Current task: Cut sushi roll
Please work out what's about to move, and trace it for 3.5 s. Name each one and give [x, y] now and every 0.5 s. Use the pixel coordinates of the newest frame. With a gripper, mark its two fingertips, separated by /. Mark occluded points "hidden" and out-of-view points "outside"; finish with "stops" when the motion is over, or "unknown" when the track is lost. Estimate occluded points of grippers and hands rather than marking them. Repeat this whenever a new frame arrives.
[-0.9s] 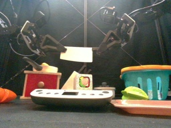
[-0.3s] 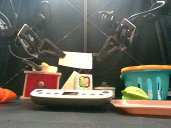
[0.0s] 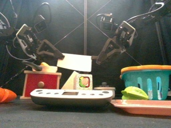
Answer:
toy cleaver with white blade: [77, 62] [79, 66] [79, 68] [79, 70] [79, 73] [78, 76] [78, 78] [78, 80]
small cream pan with dark handle: [42, 68] [42, 68] [42, 69] [42, 69] [42, 68] [43, 68] [45, 68] [46, 68]
robot's left gripper: [59, 55]/[58, 54] [59, 60]/[59, 58] [59, 62]/[59, 60] [59, 63]/[59, 61] [59, 65]/[58, 63] [59, 72]/[58, 70] [61, 73]/[61, 72] [62, 66]/[62, 64]
robot's right gripper: [101, 57]/[100, 60] [101, 58]/[101, 61] [102, 60]/[101, 63] [102, 63]/[101, 66] [102, 67]/[102, 69] [103, 74]/[102, 76] [101, 74]/[101, 76] [100, 69]/[100, 71]

